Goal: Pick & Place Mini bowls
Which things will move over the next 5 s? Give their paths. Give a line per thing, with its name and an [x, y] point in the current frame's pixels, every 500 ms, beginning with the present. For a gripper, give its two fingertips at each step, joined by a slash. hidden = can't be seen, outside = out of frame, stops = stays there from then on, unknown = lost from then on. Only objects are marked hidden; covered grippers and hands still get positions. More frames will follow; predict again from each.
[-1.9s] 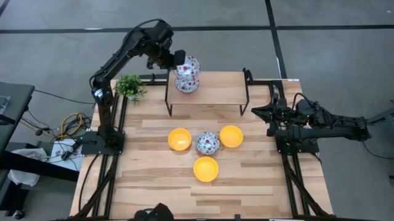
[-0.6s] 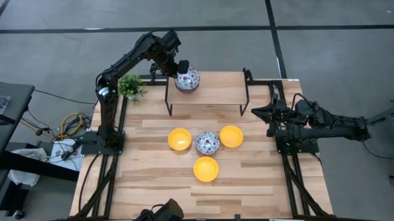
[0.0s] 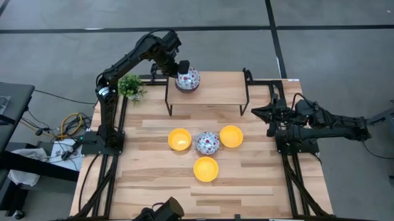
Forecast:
robot's left gripper: [177, 78]/[177, 78] [177, 79]/[177, 79] [176, 83]/[177, 83] [175, 81]/[178, 81] [170, 75]/[175, 75] [184, 108]/[188, 111] [200, 133]/[203, 137] [203, 140]/[206, 143] [197, 135]/[201, 138] stops

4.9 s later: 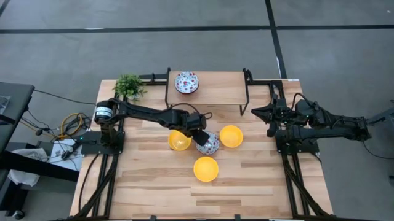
floral patterned bowl: [207, 143] [207, 143] [207, 143] [207, 143] [208, 143] [208, 142] [207, 139] [203, 125] [191, 93] [178, 60] [181, 66]
robot's left gripper: [196, 133]/[200, 136] [196, 137]/[200, 140] [196, 136]/[200, 139] [196, 135]/[200, 138] [197, 135]/[200, 137] [198, 136]/[200, 137] [199, 134]/[199, 134] [198, 126]/[198, 126] [181, 93]/[181, 93] [166, 54]/[166, 54] [171, 64]/[171, 64]

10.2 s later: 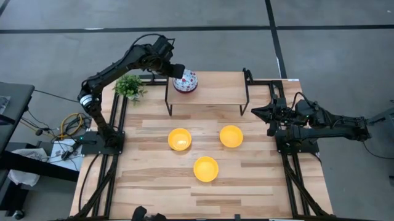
robot's left gripper: [173, 73]/[175, 74] [175, 74]/[177, 75] [176, 78]/[178, 79] [190, 79]/[192, 80] [195, 85]/[196, 86] [195, 85]/[197, 86] [193, 79]/[195, 80] [193, 82]/[195, 83] stops

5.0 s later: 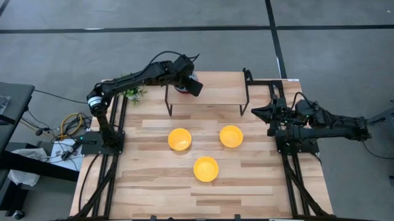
yellow bowl: [180, 139] [180, 139] [180, 139] [180, 139] [180, 139] [180, 139] [180, 139] [180, 139] [180, 139] [180, 138] [187, 129]
robot's left gripper: [192, 84]/[194, 85] [191, 84]/[193, 85] [188, 81]/[190, 82] [175, 108]/[177, 109] [169, 133]/[172, 134] [167, 136]/[174, 138] [165, 137]/[172, 138] [166, 138]/[172, 140] [168, 138]/[171, 139] [169, 140]/[169, 140] [176, 131]/[176, 131]

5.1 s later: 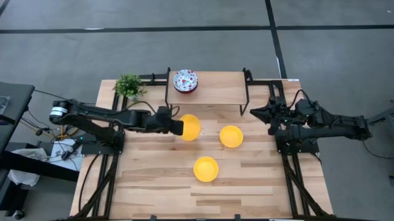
yellow bowl: [188, 127] [195, 109] [192, 93] [193, 83] [193, 79] [192, 76] [192, 73] [191, 72] [190, 71] [192, 72] [194, 71]
robot's left gripper: [180, 126]/[180, 126] [186, 106]/[186, 106] [183, 89]/[183, 89] [182, 78]/[182, 78] [185, 76]/[185, 76] [185, 74]/[185, 74] [180, 66]/[180, 66] [178, 61]/[178, 61] [180, 64]/[180, 64] [181, 66]/[181, 66] [182, 69]/[182, 69]
robot's right gripper: [249, 112]/[249, 111] [237, 110]/[237, 108] [222, 101]/[225, 96] [210, 89]/[214, 85] [206, 88]/[210, 83] [205, 90]/[209, 85] [208, 93]/[212, 88] [201, 86]/[205, 83] [200, 83]/[205, 79] [203, 80]/[207, 77] [208, 76]/[208, 76]

